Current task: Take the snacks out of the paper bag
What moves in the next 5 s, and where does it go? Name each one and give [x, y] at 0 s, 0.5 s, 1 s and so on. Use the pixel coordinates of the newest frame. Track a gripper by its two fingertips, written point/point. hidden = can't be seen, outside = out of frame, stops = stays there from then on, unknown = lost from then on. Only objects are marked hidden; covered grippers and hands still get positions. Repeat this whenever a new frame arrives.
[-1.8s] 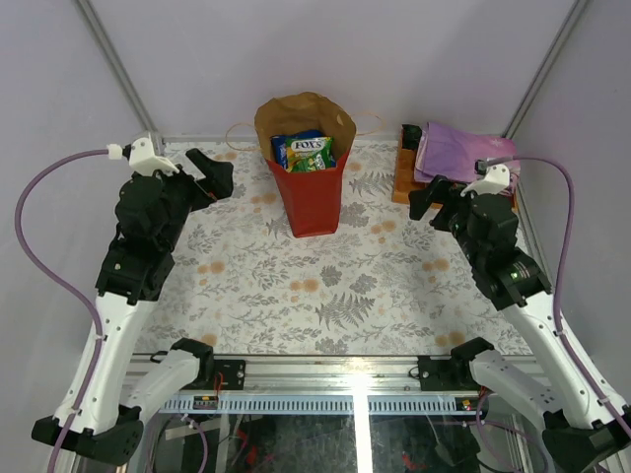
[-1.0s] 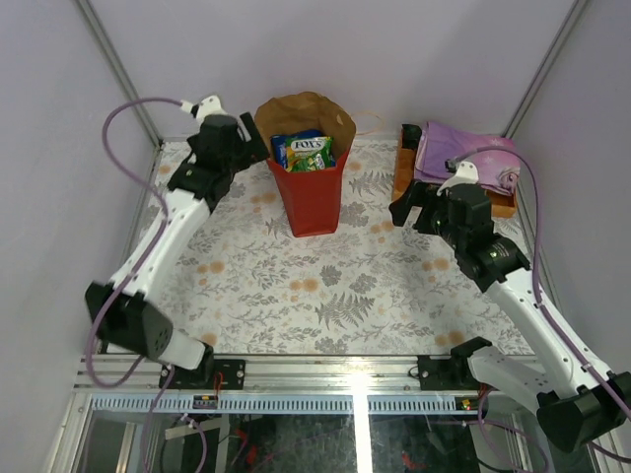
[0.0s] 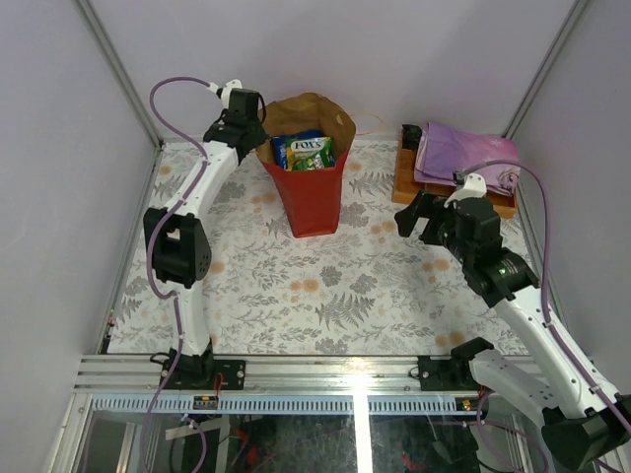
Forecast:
red paper bag: [307, 161] [291, 160] [264, 167] [264, 178] [276, 184] [279, 186] stops
green snack packet: [313, 164] [296, 161] [269, 168] [275, 193] [287, 210] [285, 211] [284, 210] [284, 209] [312, 216] [371, 238] [435, 251]
yellow-green Fox's candy packet: [309, 155] [291, 153] [266, 160] [279, 183] [297, 198] stops
blue Doritos bag: [301, 155] [283, 153] [257, 155] hidden hidden [292, 184] stops
left gripper: [260, 137]/[264, 139] [242, 136]/[246, 138] [235, 133]/[239, 135] [273, 156]/[277, 159] [290, 149]/[320, 168] [286, 146]/[321, 169] [281, 154]/[301, 176] [274, 151]/[292, 178] stops
right gripper: [401, 234]/[422, 241] [399, 235]/[420, 243] [396, 236]/[417, 243] [386, 240]/[408, 247] [360, 237]/[384, 247] [320, 225]/[343, 237] [295, 217]/[309, 226] [292, 216]/[297, 222] [315, 222]/[318, 226] [371, 242]/[374, 247] [437, 258]/[440, 263]

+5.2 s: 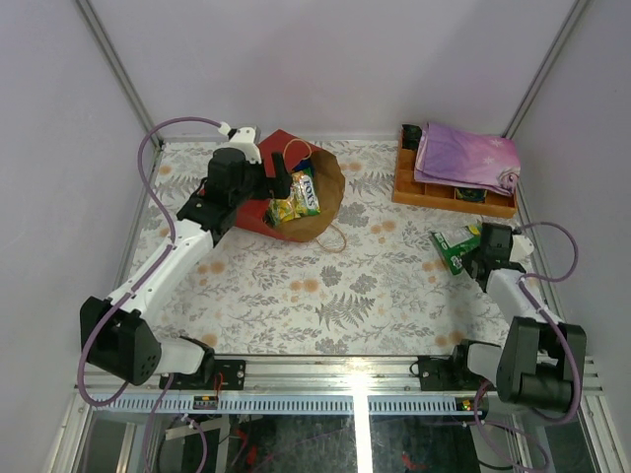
green snack packet: [460, 247] [470, 235] [478, 231] stops
yellow-green Fox's candy packet: [296, 198] [296, 198] [296, 198] [296, 198] [296, 198] [295, 198] [293, 197] [295, 202] [310, 222] [371, 258] [414, 256]
right gripper: [462, 258]/[465, 263] [466, 244]/[469, 249] [463, 233]/[467, 244] [424, 216]/[437, 239] [331, 205]/[350, 222] [302, 206]/[319, 224] [300, 205]/[309, 216] [308, 212]/[311, 215] [328, 230]/[330, 234] [386, 268]/[389, 272] [425, 273]/[428, 277]

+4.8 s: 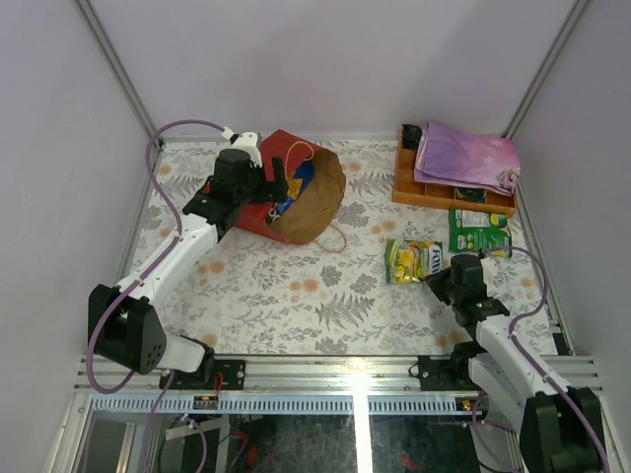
yellow-green Fox's candy packet: [414, 261] [413, 246] [415, 231] [417, 225] stops
blue Doritos bag: [292, 186] [292, 186] [292, 186] [292, 186] [292, 186] [292, 186] [291, 186] [292, 186] [294, 186] [299, 192] [308, 198]
right gripper: [425, 278]/[428, 282] [426, 261]/[429, 266] [428, 244]/[431, 249] [426, 223]/[432, 253] [391, 208]/[406, 234] [327, 201]/[345, 220] [296, 193]/[312, 209] [290, 190]/[300, 201] [296, 199]/[301, 206] [299, 202]/[303, 206] [315, 193]/[319, 198]

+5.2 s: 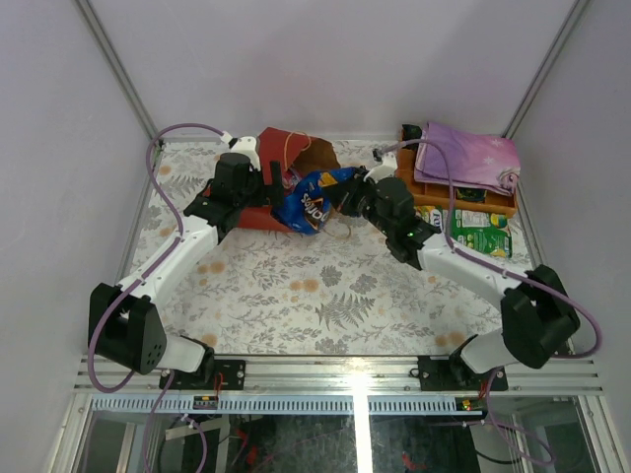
blue Doritos bag: [312, 200] [386, 197] [377, 186] [370, 178] [369, 179] [369, 180] [369, 180] [369, 180] [369, 180] [366, 178] [368, 171]
right gripper: [323, 189]/[327, 194] [392, 178]/[396, 184] [382, 161]/[386, 165] [374, 147]/[383, 153] [374, 151]/[394, 163] [374, 155]/[393, 167] [379, 154]/[397, 171] [387, 152]/[396, 178] [390, 158]/[393, 177] [381, 151]/[383, 156] [379, 148]/[387, 154]

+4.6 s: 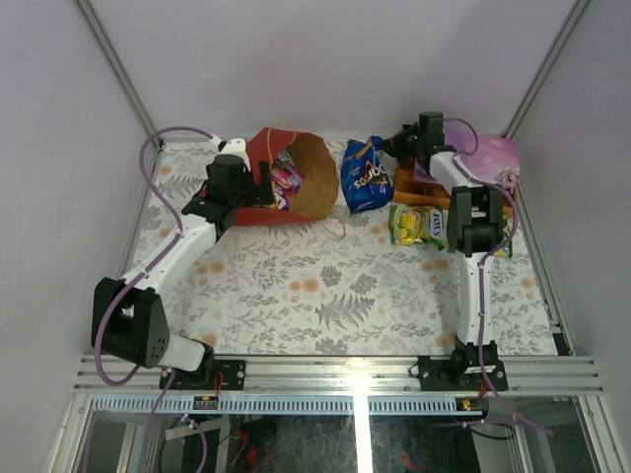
blue Doritos bag: [366, 176] [368, 168] [370, 164] [370, 165] [370, 166] [370, 166] [370, 166] [369, 165] [367, 171] [367, 179] [366, 182]
right gripper: [378, 144]/[380, 148] [379, 150]/[390, 157] [371, 161]/[388, 168] [358, 184]/[374, 190] [357, 204]/[373, 211] [362, 190]/[380, 201] [376, 190]/[387, 203] [382, 200]/[388, 211] [375, 203]/[381, 212] [365, 192]/[374, 207] [369, 145]/[379, 165]

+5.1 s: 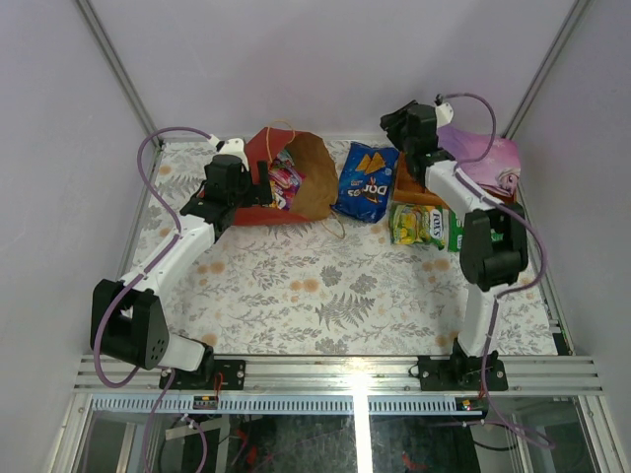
left gripper: [262, 162]/[270, 192] [263, 162]/[271, 192] [263, 162]/[271, 192] [263, 162]/[271, 192] [263, 162]/[271, 192] [259, 160]/[267, 191] [251, 158]/[261, 188] [244, 155]/[254, 186] [241, 151]/[270, 177] [248, 148]/[289, 171] [276, 159]/[295, 173]
right gripper: [382, 121]/[390, 139] [361, 150]/[373, 167] [360, 149]/[376, 165] [350, 169]/[365, 184] [345, 178]/[363, 191] [342, 175]/[360, 188] [328, 179]/[348, 189] [314, 182]/[335, 191] [320, 186]/[337, 196] [329, 190]/[340, 199] [329, 194]/[334, 198]

